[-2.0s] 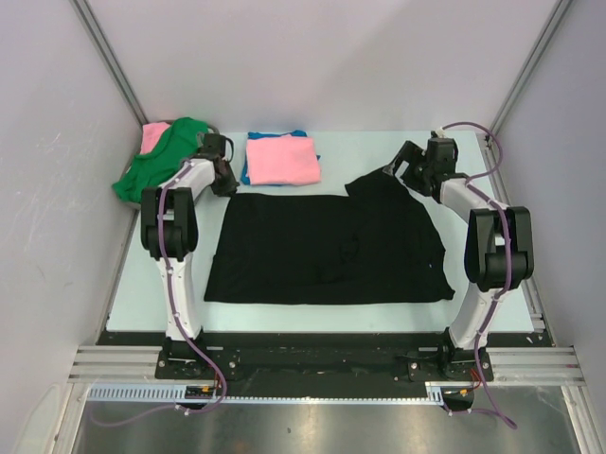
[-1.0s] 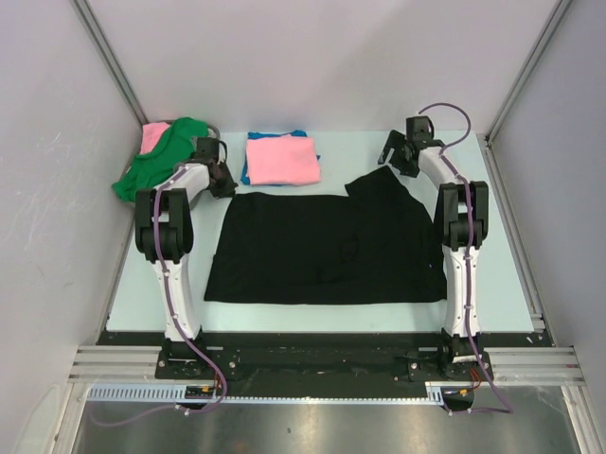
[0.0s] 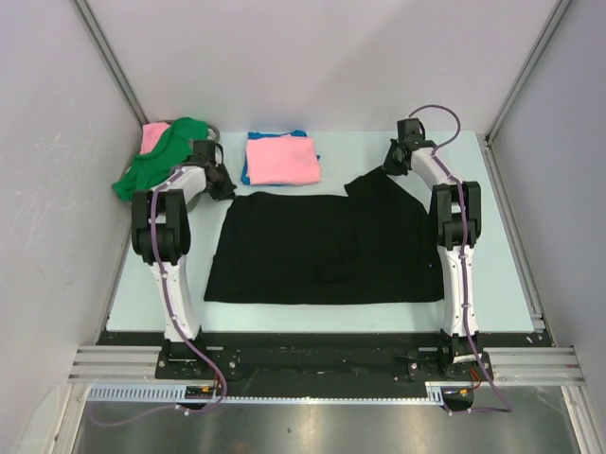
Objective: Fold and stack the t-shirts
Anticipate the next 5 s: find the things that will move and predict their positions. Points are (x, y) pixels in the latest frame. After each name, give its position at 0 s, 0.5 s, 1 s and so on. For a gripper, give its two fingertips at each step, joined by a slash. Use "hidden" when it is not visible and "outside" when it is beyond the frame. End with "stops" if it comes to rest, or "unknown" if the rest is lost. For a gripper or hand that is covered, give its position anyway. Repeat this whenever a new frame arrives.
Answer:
black t-shirt: (331, 246) (332, 246) (332, 249) (332, 263) (330, 268) stops
robot's left gripper: (236, 197)/(236, 197) (230, 196)/(230, 196) (228, 217)/(228, 217) (217, 230)/(217, 230) (209, 255)/(218, 247) (212, 257)/(229, 240) (227, 245)/(242, 229) (229, 245)/(242, 230) (228, 251)/(240, 236) stops
robot's right gripper: (387, 173)/(387, 173) (400, 172)/(400, 172) (408, 196)/(408, 196) (427, 233)/(427, 233) (426, 267)/(430, 270) (413, 252)/(444, 269) (430, 229)/(450, 247) (426, 215)/(443, 231) (434, 224)/(445, 236) (437, 234)/(437, 234) (452, 235)/(452, 235)

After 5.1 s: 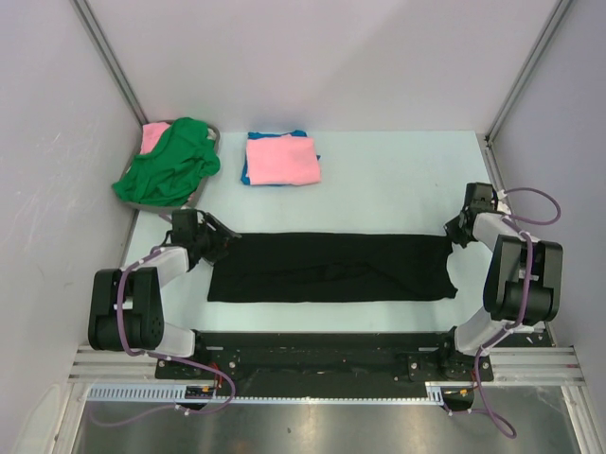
robot's left gripper: (226, 252)/(238, 236) (225, 251)/(237, 236) (225, 241)/(242, 220) (223, 239)/(241, 219) (223, 245)/(241, 225) stops
robot's right gripper: (452, 236)/(452, 236) (448, 207)/(466, 233) (387, 212)/(412, 223) (373, 238)/(390, 242) (378, 248)/(391, 250) (383, 252)/(383, 252) (371, 270)/(397, 273) (381, 251)/(403, 257) (376, 249)/(395, 254) (385, 253)/(386, 253) (375, 271)/(382, 270)

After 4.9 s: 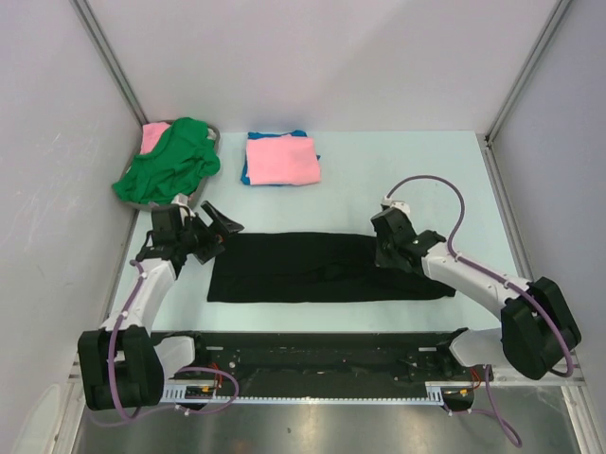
robot's left gripper: (223, 247)/(241, 227) (223, 249)/(241, 230) (223, 250)/(241, 231) (225, 252)/(243, 232) (232, 257)/(250, 238) (230, 257)/(248, 237) (231, 256)/(248, 235) (224, 245)/(242, 225) (222, 246)/(241, 226) (223, 252)/(242, 233) (224, 252)/(243, 233)
robot's right gripper: (380, 259)/(381, 259) (371, 278)/(405, 277) (418, 233)/(445, 249) (429, 230)/(445, 243) (439, 236)/(440, 237) (445, 238)/(445, 238) (447, 232)/(461, 247) (416, 201)/(444, 218) (350, 249)/(379, 251) (352, 295)/(383, 293) (365, 282)/(398, 284)

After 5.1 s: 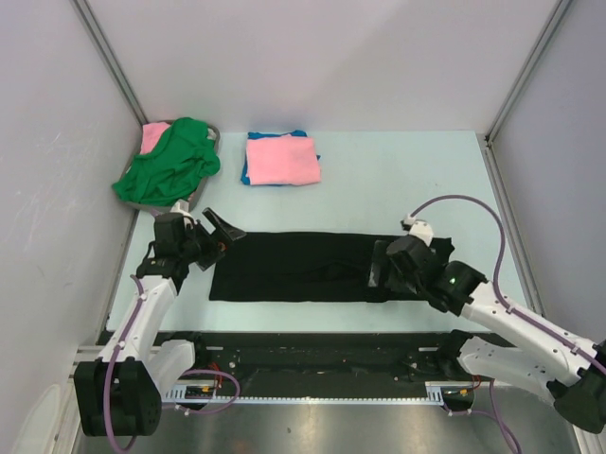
black t-shirt: (331, 268) (331, 268) (331, 268) (332, 269) (332, 269) (332, 269) (339, 259) (344, 235) (340, 221) stops
robot's left gripper: (224, 252)/(243, 233) (226, 255)/(244, 236) (227, 256)/(245, 238) (229, 253)/(247, 235) (231, 253)/(250, 237) (235, 258)/(253, 243) (235, 259)/(254, 244) (233, 256)/(252, 240) (236, 247)/(253, 232) stops
robot's right gripper: (371, 273)/(404, 277) (374, 279)/(408, 285) (373, 313)/(407, 316) (435, 232)/(462, 257) (445, 243)/(467, 267) (445, 245)/(454, 254) (441, 224)/(442, 226) (422, 165)/(423, 166) (384, 128)/(405, 141) (361, 133)/(381, 146) (330, 188)/(353, 200)

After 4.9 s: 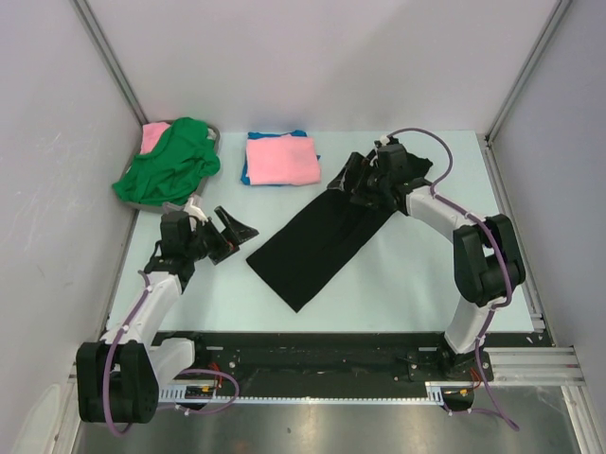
robot's left gripper: (239, 247)/(256, 232) (239, 247)/(256, 232) (239, 248)/(257, 232) (239, 249)/(257, 234) (237, 253)/(256, 238) (234, 259)/(253, 244) (228, 260)/(248, 245) stops
robot's right gripper: (330, 186)/(352, 199) (331, 195)/(354, 208) (331, 198)/(352, 210) (328, 202)/(350, 211) (331, 197)/(358, 204) (313, 305)/(343, 302) (288, 302)/(315, 306) (288, 303)/(293, 304) (300, 307)/(304, 308) (299, 317)/(313, 317) (290, 298)/(304, 301)

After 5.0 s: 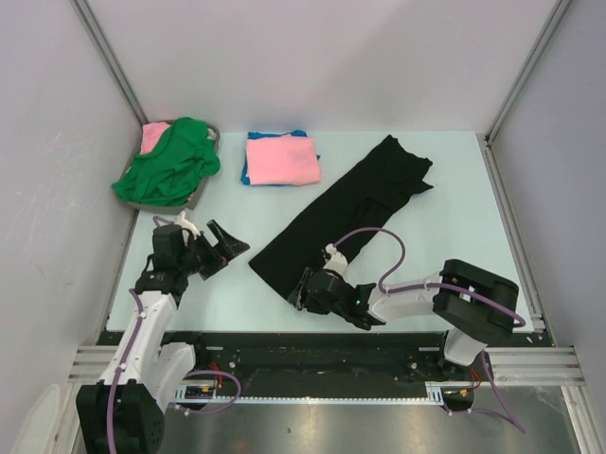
black t-shirt: (341, 222) (347, 225) (367, 237) (370, 237) (370, 236) (370, 238) (369, 236) (367, 234) (369, 220) stops
robot's left gripper: (227, 261)/(247, 246) (233, 269)/(253, 254) (269, 286)/(290, 275) (303, 306)/(327, 302) (315, 315)/(329, 313) (322, 315)/(322, 315) (319, 336)/(319, 336) (324, 303)/(324, 303) (342, 262)/(342, 262) (341, 232)/(341, 232) (340, 224)/(341, 224)
robot's right gripper: (290, 298)/(304, 302) (315, 309)/(315, 309) (373, 330)/(373, 330) (383, 333)/(383, 333) (383, 333)/(383, 333) (384, 331)/(384, 331) (383, 341)/(383, 341) (379, 310)/(379, 310) (403, 268)/(403, 268) (397, 256)/(397, 256) (397, 241)/(405, 246)

